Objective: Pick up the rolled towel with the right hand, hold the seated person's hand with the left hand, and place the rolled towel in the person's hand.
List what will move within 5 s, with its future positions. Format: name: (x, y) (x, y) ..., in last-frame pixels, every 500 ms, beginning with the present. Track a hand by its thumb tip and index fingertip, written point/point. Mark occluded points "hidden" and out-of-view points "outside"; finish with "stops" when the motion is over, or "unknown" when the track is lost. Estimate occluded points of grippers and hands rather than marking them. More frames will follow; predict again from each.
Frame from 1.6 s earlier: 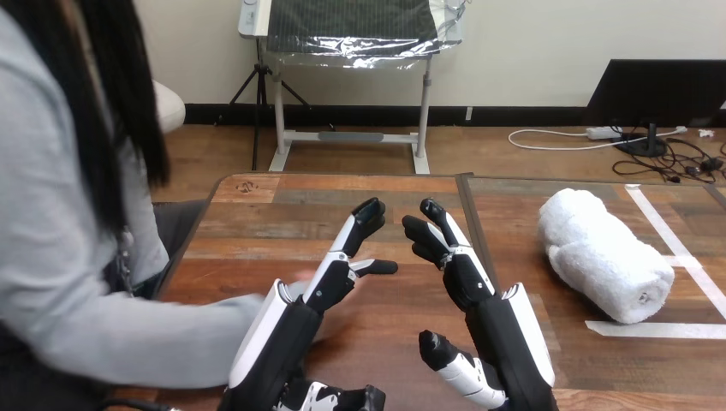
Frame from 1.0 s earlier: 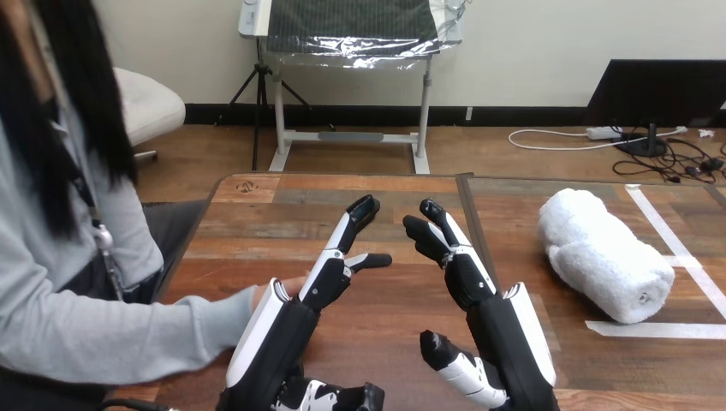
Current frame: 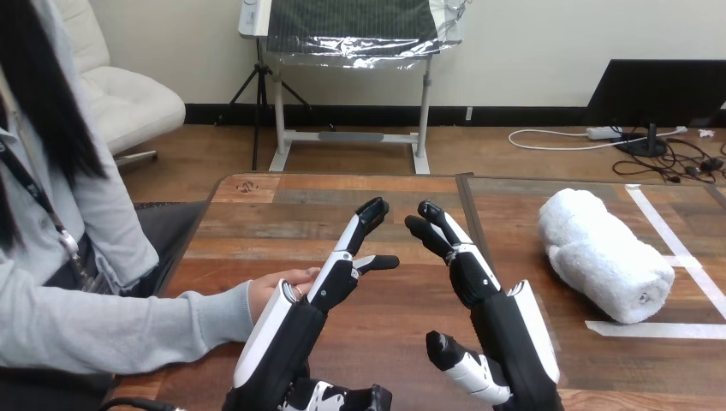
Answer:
left robot hand: (385, 392)/(382, 201) (386, 378)/(373, 196) (387, 364)/(363, 191) (388, 352)/(361, 193) (389, 345)/(369, 203) (385, 339)/(373, 209) (383, 338)/(372, 209) (382, 337)/(369, 207) (381, 339)/(364, 204) (379, 345)/(364, 202) (377, 351)/(365, 205)
right robot hand: (432, 337)/(423, 205) (474, 290)/(485, 160) (516, 242)/(547, 115) (553, 200)/(599, 79) (581, 166)/(635, 58) (601, 131)/(658, 40) (615, 114)/(672, 48) (617, 126)/(679, 83) (600, 166)/(667, 135) (595, 197)/(658, 179) (591, 213)/(651, 199)

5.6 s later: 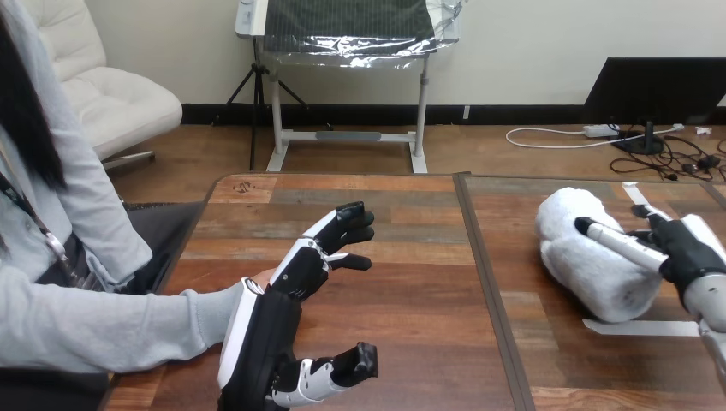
rolled white towel: (597, 254) (561, 254) (547, 252) (532, 249) (523, 249) (517, 250) (513, 252) (513, 256) (513, 260) (508, 253) (499, 240)
left robot hand: (371, 357)/(362, 205) (363, 358)/(360, 203) (362, 362)/(361, 205) (361, 367)/(362, 206) (360, 369)/(364, 209) (360, 371)/(366, 213) (359, 372)/(367, 215) (357, 371)/(366, 216) (356, 370)/(366, 218) (365, 371)/(370, 219) (382, 371)/(377, 220)
right robot hand: (579, 224)/(635, 209) (551, 233)/(604, 220) (538, 239)/(586, 224) (526, 245)/(569, 229) (516, 254)/(557, 231) (508, 263)/(546, 233) (504, 268)/(539, 235) (504, 268)/(541, 239) (505, 268)/(542, 243) (501, 263)/(538, 237) (493, 254)/(532, 226)

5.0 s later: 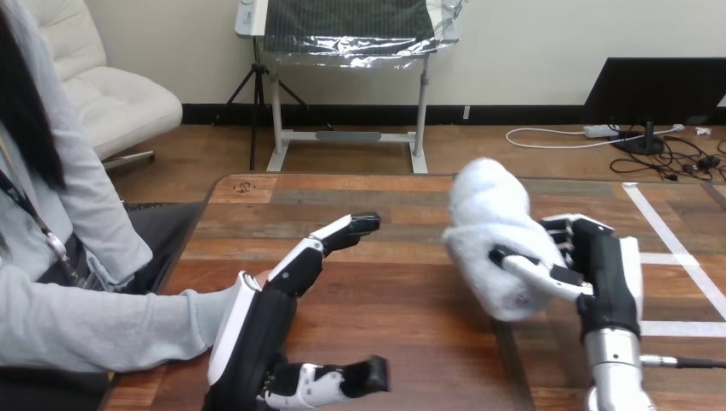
rolled white towel: (499, 240) (468, 219) (448, 221) (431, 222) (421, 222) (412, 224) (414, 219) (418, 212) stops
left robot hand: (382, 371)/(377, 220) (406, 364)/(370, 209) (401, 362)/(360, 206) (388, 360)/(347, 205) (358, 358)/(329, 213) (317, 359)/(302, 226) (282, 348)/(274, 222) (248, 336)/(247, 215) (229, 335)/(231, 220) (222, 346)/(229, 237) (217, 356)/(228, 253)
right robot hand: (493, 254)/(532, 226) (464, 240)/(504, 205) (447, 246)/(485, 209) (431, 252)/(468, 212) (420, 258)/(458, 214) (408, 262)/(448, 217) (409, 259)/(450, 213) (414, 253)/(456, 208) stops
person's hand: (314, 268)/(310, 282) (314, 268)/(311, 283) (316, 268)/(308, 283) (316, 268)/(306, 282) (317, 269)/(307, 281) (318, 269)/(310, 281) (320, 270)/(311, 282) (321, 270)/(312, 282) (322, 273)/(313, 284) (324, 280)/(314, 291) (323, 289)/(313, 298)

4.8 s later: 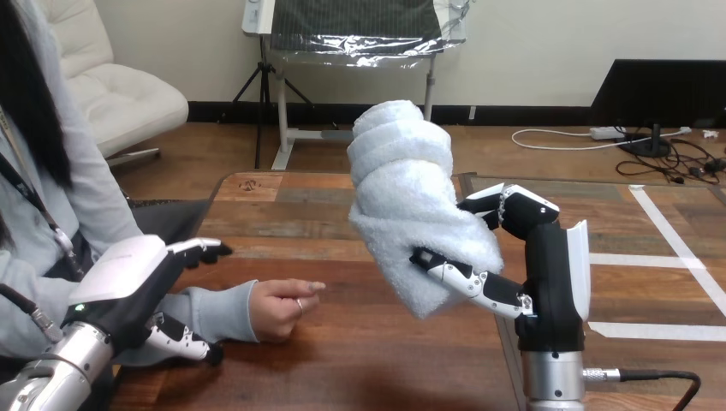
rolled white towel: (415, 210) (418, 208) (413, 211) (421, 213) (422, 221) (419, 234) (416, 238) (423, 232) (420, 235) (423, 240) (422, 245)
left robot hand: (219, 355)/(230, 249) (215, 355)/(225, 258) (213, 346)/(222, 259) (214, 343)/(220, 265) (218, 339)/(221, 274) (220, 338)/(221, 278) (222, 338)/(221, 279) (226, 338)/(221, 280) (229, 343)/(223, 282) (235, 345)/(231, 284) (239, 344)/(238, 282)
right robot hand: (413, 255)/(457, 207) (416, 257)/(460, 207) (414, 263)/(458, 209) (421, 267)/(466, 212) (422, 276)/(468, 221) (419, 287)/(466, 230) (419, 291)/(464, 233) (427, 283)/(473, 228) (423, 285)/(467, 230) (427, 286)/(470, 234) (425, 291)/(467, 237)
person's hand: (324, 286)/(314, 296) (322, 292)/(312, 301) (319, 296)/(310, 304) (322, 302)/(311, 309) (324, 304)/(312, 311) (327, 304)/(314, 311) (328, 302)/(314, 310) (329, 300)/(315, 309) (332, 299)/(320, 309) (343, 303)/(329, 314) (348, 312)/(337, 325)

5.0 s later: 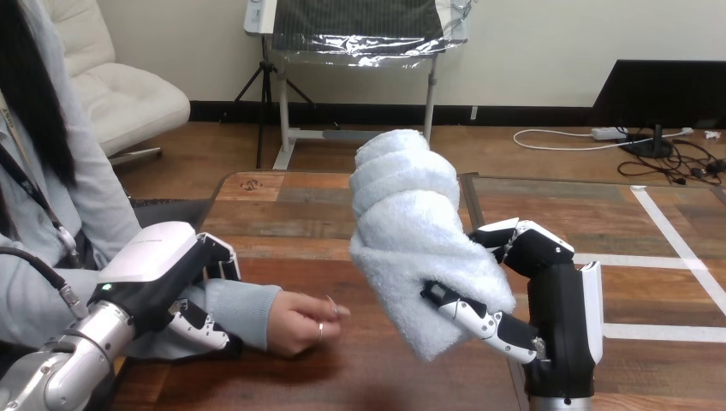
rolled white towel: (422, 245) (419, 255) (410, 260) (400, 265) (389, 270) (374, 279) (358, 288) (347, 296) (353, 300) stops
left robot hand: (239, 344)/(238, 282) (248, 342)/(250, 277) (252, 339)/(254, 271) (255, 334)/(257, 266) (259, 330)/(260, 260) (259, 332)/(261, 261) (260, 333)/(262, 262) (261, 334)/(263, 262) stops
right robot hand: (425, 291)/(467, 237) (422, 296)/(464, 246) (412, 299)/(453, 250) (400, 301)/(442, 254) (389, 303)/(430, 258) (374, 314)/(413, 267) (360, 325)/(395, 276) (349, 334)/(382, 283) (351, 336)/(385, 285) (354, 335)/(390, 285) (356, 334)/(391, 285)
person's hand: (348, 312)/(337, 325) (346, 327)/(345, 332) (348, 326)/(352, 331) (350, 321)/(357, 326) (353, 316)/(363, 322) (348, 298)/(366, 330) (343, 281)/(369, 338) (343, 267)/(371, 351) (360, 269)/(367, 383) (373, 272)/(370, 397) (377, 278)/(374, 397)

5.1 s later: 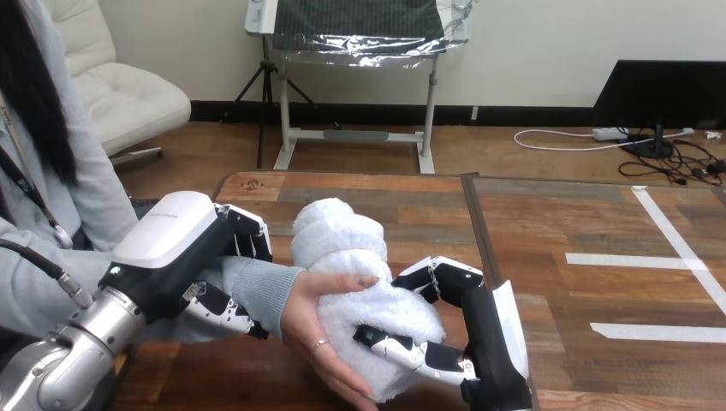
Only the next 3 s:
rolled white towel: (358, 300) (360, 297) (358, 293) (356, 289) (355, 278) (355, 269) (355, 263)
left robot hand: (265, 334)/(269, 262) (268, 333)/(271, 262) (269, 332)/(274, 260) (271, 332)/(277, 258) (276, 330)/(284, 254) (285, 329)/(292, 249) (295, 329)/(298, 245)
right robot hand: (356, 334)/(391, 285) (358, 332)/(392, 283) (360, 328)/(391, 275) (361, 325)/(390, 267) (358, 326)/(386, 253) (356, 327)/(385, 241) (356, 325)/(387, 234)
person's hand: (378, 279)/(374, 397) (379, 280)/(385, 394) (381, 278)/(385, 396) (383, 276)/(385, 398) (383, 267)/(388, 394) (384, 261)/(383, 394) (385, 258)/(371, 399)

